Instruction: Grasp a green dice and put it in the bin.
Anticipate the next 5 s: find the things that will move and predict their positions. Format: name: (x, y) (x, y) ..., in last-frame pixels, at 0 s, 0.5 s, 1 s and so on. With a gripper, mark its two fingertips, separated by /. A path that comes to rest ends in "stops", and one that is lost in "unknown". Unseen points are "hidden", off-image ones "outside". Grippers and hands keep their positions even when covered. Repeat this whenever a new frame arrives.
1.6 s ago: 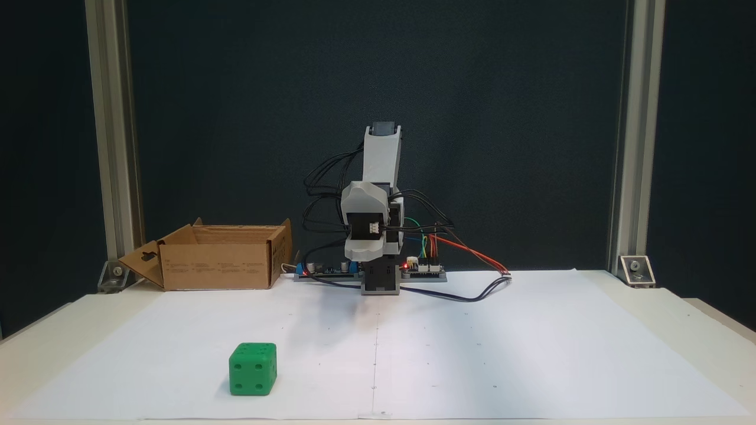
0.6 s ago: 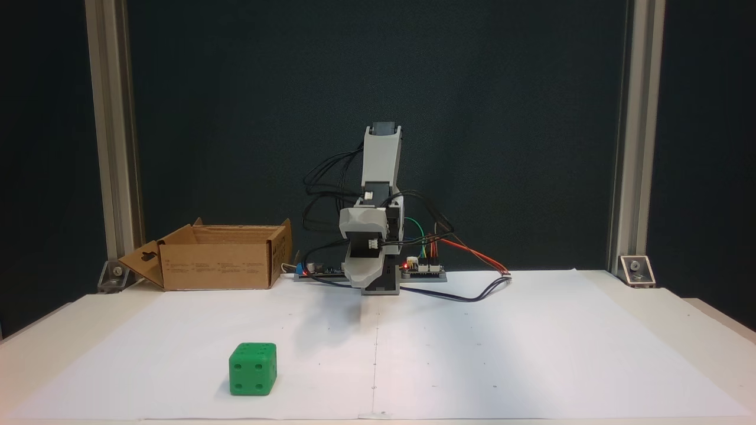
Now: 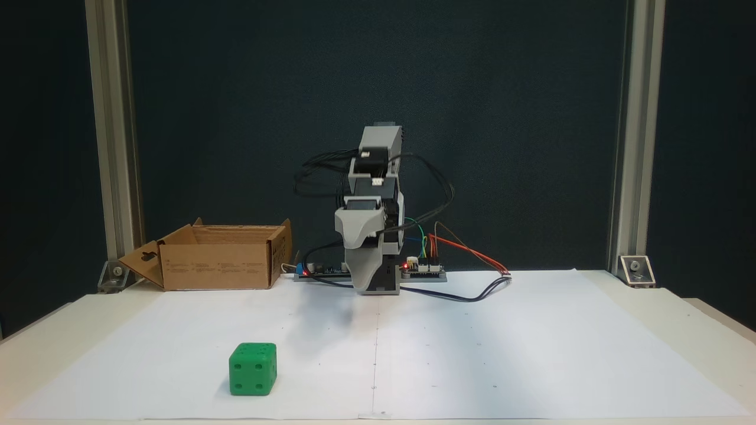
gripper: (358, 200)/(360, 245) (337, 167)/(348, 203) (280, 154)/(303, 190) (233, 174)/(265, 206) (258, 207)/(270, 229) (229, 237)/(245, 258) (218, 302)/(237, 310) (214, 324)/(234, 327) (209, 334)/(231, 335) (205, 379)/(228, 372) (189, 397)/(215, 389)

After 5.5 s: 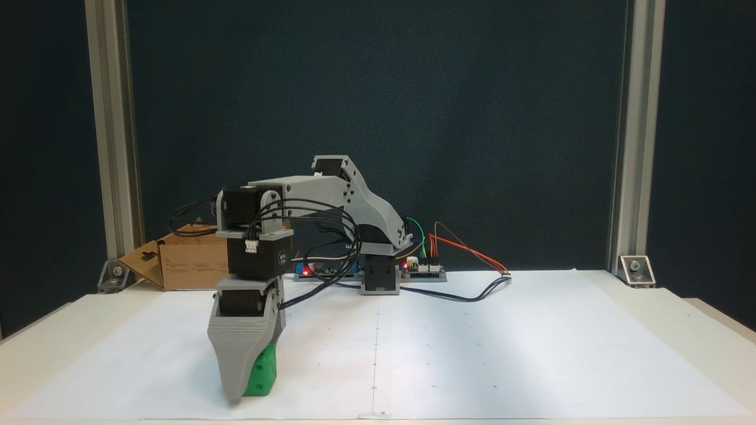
green dice: (253, 368) (252, 365) (268, 271) (259, 244) (244, 233) (229, 222) hidden hidden hidden hidden hidden
gripper: (189, 413)/(216, 402) (189, 414)/(203, 409) (207, 280)/(218, 289) (165, 170)/(179, 188) (143, 153)/(161, 167) (175, 197)/(193, 205) (164, 223)/(191, 232) (131, 133)/(167, 162) (253, 54)/(269, 111) (370, 110)/(369, 166) (374, 146)/(373, 202)

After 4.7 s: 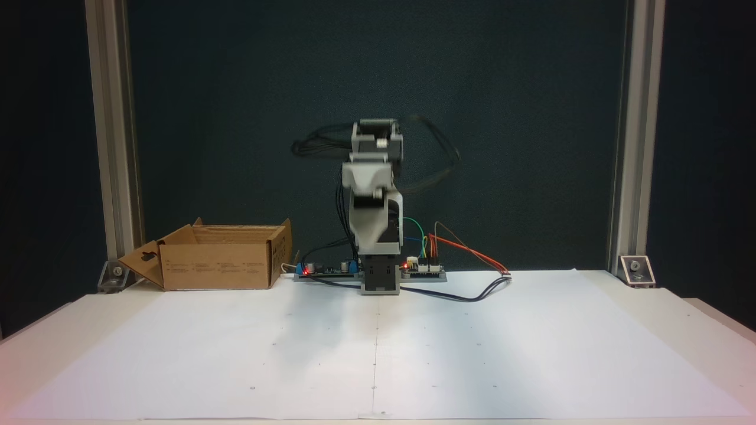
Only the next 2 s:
gripper: (373, 135)/(372, 190) (375, 169)/(373, 222) (375, 155)/(373, 206) (378, 115)/(374, 154) (378, 115)/(374, 154)

